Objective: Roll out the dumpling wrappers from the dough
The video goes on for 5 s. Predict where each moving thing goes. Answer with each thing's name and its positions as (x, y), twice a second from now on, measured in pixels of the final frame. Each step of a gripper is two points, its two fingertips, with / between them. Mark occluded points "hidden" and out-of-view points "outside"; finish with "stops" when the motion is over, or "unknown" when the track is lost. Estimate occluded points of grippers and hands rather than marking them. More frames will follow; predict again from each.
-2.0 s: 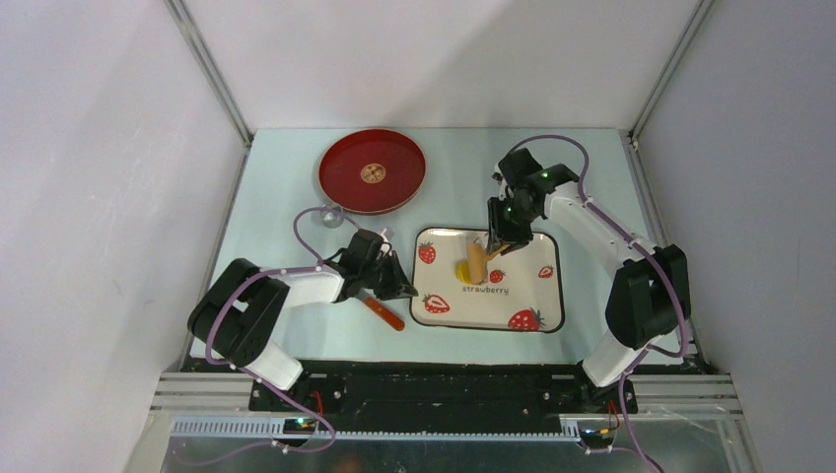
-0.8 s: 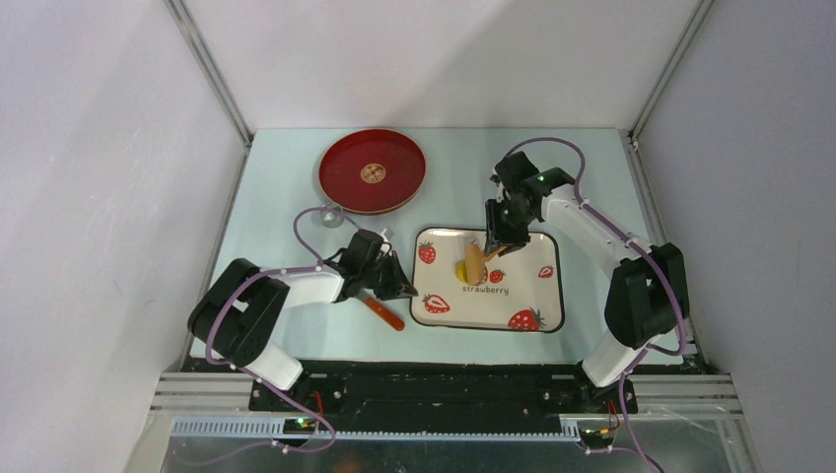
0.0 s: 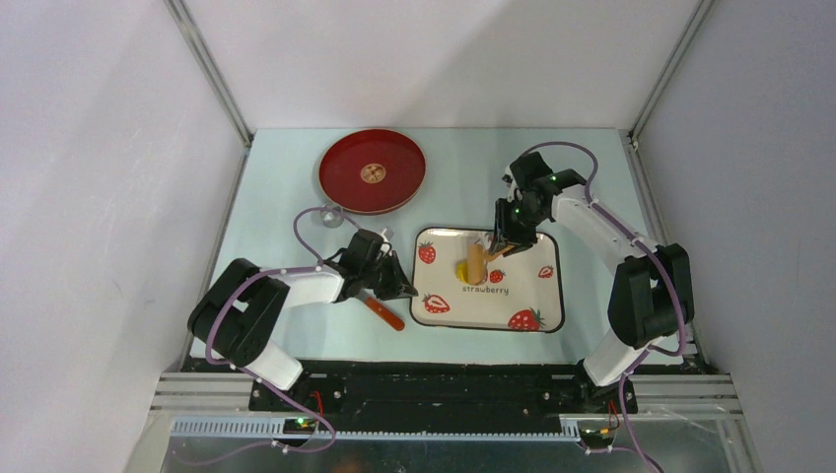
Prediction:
wooden dough roller: (486, 259) (486, 259) (487, 259) (487, 259) (488, 259) (485, 260) (494, 265) (489, 260) (473, 258) (469, 259) (462, 250)
robot's right gripper: (495, 253)/(505, 255) (496, 256)/(506, 257) (497, 257)/(507, 259) (499, 258)/(509, 260) (501, 258)/(510, 260) (496, 257)/(505, 259) (506, 262)/(515, 263) (505, 262)/(513, 263) (480, 253)/(490, 253) (478, 256)/(487, 256) (469, 243)/(478, 243)

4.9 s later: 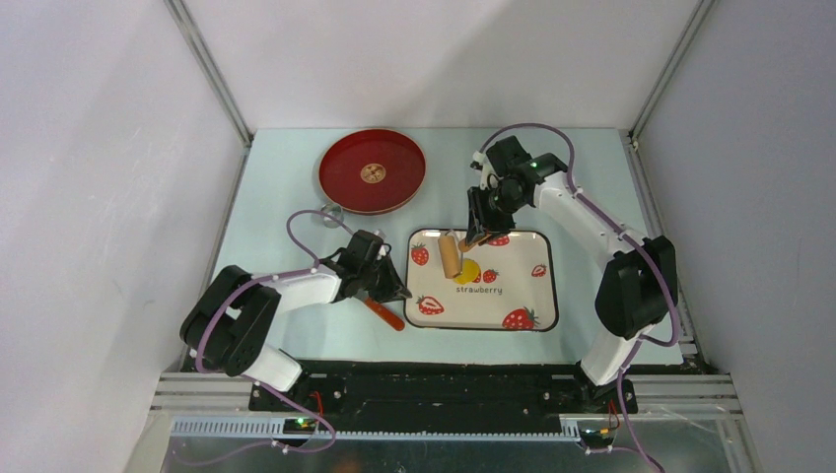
wooden dough roller: (462, 250) (462, 253) (461, 257) (465, 257) (467, 257) (473, 259) (466, 266) (471, 258) (475, 256) stops
robot's right gripper: (469, 243)/(478, 242) (470, 249)/(479, 248) (466, 252)/(475, 252) (476, 250)/(485, 252) (479, 252)/(487, 255) (484, 257)/(492, 259) (475, 264)/(482, 266) (479, 250)/(485, 251) (488, 254)/(495, 256) (487, 256)/(494, 258) (494, 258)/(501, 262)

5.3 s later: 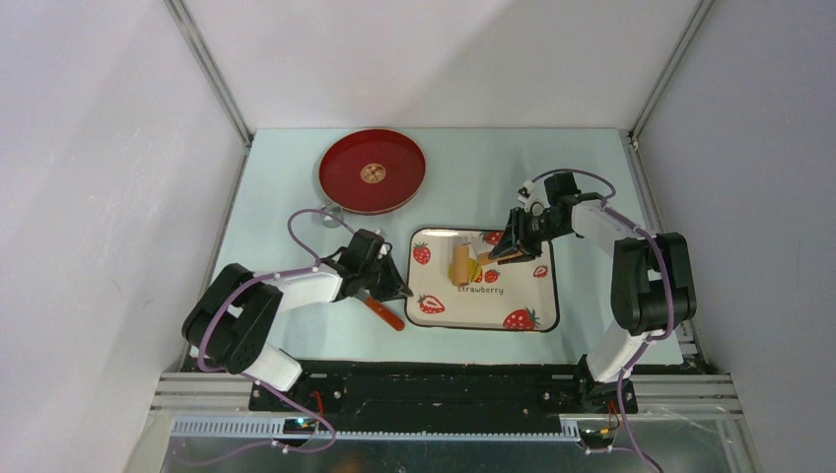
wooden dough roller: (479, 261) (473, 261) (475, 262) (474, 263) (467, 264) (471, 254) (485, 247) (492, 255) (496, 258) (503, 261) (513, 265)
robot's right gripper: (491, 259)/(498, 263) (486, 259)/(492, 263) (490, 262)/(496, 266) (488, 262)/(494, 267) (476, 264)/(483, 268) (487, 240)/(493, 243) (500, 252)/(506, 256) (508, 252)/(514, 257) (510, 258)/(515, 264) (516, 264)/(521, 270) (528, 265)/(535, 271)

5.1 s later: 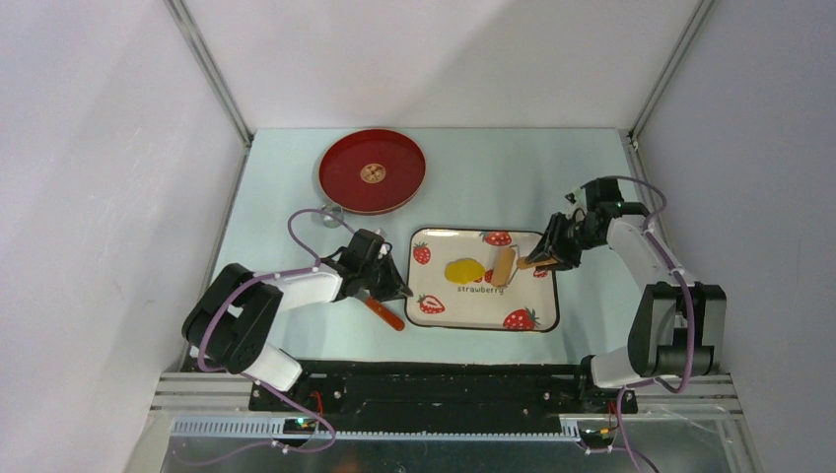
wooden dough roller: (516, 265) (495, 248) (475, 251) hidden hidden hidden hidden hidden hidden hidden hidden
robot's right gripper: (527, 262)/(535, 267) (506, 248)/(515, 244) (489, 253)/(493, 243) (480, 267)/(479, 256) (481, 267)/(480, 256) (479, 269)/(478, 258) (477, 273)/(476, 262) (476, 277)/(476, 266) (476, 281)/(475, 270) (474, 279)/(474, 268) (474, 266)/(475, 255)

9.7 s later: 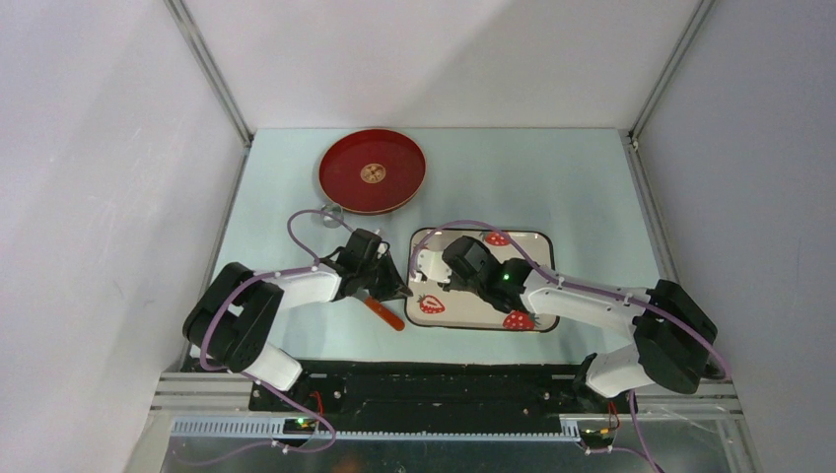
wooden dough roller: hidden hidden hidden hidden (481, 287) (503, 275) (494, 277) (471, 266) (460, 261) stops
robot's right gripper: (468, 275)/(470, 264) (471, 283)/(473, 273) (473, 291)/(475, 280) (473, 295)/(475, 284) (483, 291)/(487, 280) (513, 262)/(521, 253) (499, 270)/(505, 261) (468, 260)/(473, 250) (454, 259)/(458, 249) (460, 263)/(464, 253) (464, 271)/(469, 261)

